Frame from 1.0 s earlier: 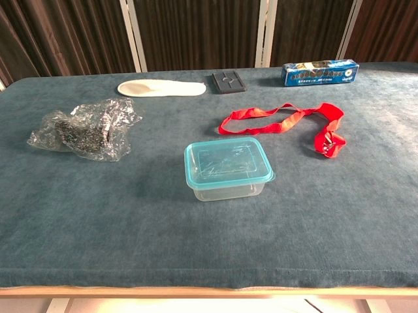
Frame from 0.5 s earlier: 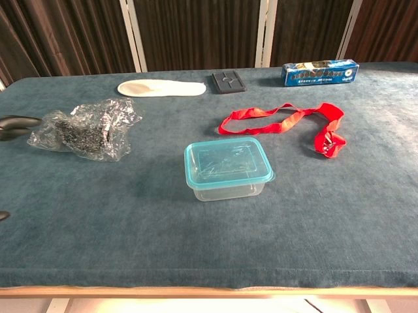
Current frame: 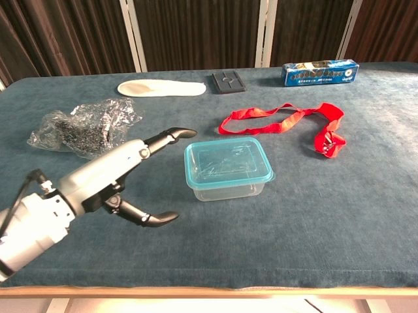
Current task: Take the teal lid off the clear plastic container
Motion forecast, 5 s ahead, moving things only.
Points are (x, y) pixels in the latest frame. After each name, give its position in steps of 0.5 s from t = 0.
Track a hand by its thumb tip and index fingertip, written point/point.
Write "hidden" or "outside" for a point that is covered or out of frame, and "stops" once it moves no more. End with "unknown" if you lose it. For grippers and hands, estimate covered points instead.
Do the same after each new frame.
teal lid: (228, 163) (228, 163) (228, 162) (229, 161) (233, 168) (247, 193) stops
clear plastic container: (228, 171) (228, 171) (228, 171) (229, 170) (233, 178) (247, 202) stops
left robot hand: (178, 215)/(196, 133) (201, 205)/(215, 137) (215, 197)/(228, 132) (221, 194)/(231, 137) (223, 201)/(235, 150) (234, 230)/(250, 175) (238, 231)/(254, 177) stops
right robot hand: outside outside outside outside outside (377, 205)/(325, 149) (333, 227)/(300, 192) (308, 228)/(285, 200) (297, 226)/(276, 198) (295, 223)/(274, 193) (296, 216)/(273, 185)

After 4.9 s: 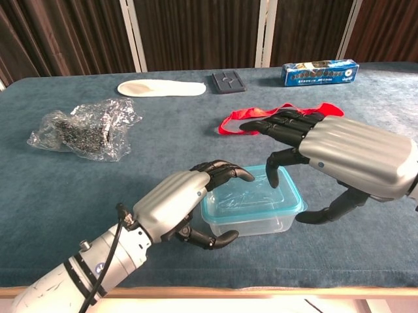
teal lid: (251, 193) (250, 194) (248, 194) (246, 194) (247, 184) (252, 166) (265, 115) (326, 95) (353, 142) (355, 160) (355, 162)
clear plastic container: (250, 203) (249, 205) (248, 206) (247, 207) (248, 205) (251, 201) (243, 201) stops
left robot hand: (238, 233)/(253, 179) (236, 234)/(253, 180) (234, 235)/(252, 180) (233, 237)/(251, 178) (230, 231)/(250, 166) (220, 212)/(242, 140) (186, 164)/(202, 90) (110, 128)/(120, 58) (57, 145)/(67, 84) (15, 161)/(31, 100) outside
right robot hand: (297, 217)/(274, 186) (292, 211)/(270, 181) (282, 205)/(268, 183) (274, 200)/(270, 189) (271, 193)/(271, 183) (268, 175)/(271, 166) (282, 118)/(286, 107) (338, 98)/(341, 89) (368, 162)/(342, 129) (409, 172)/(368, 125) outside

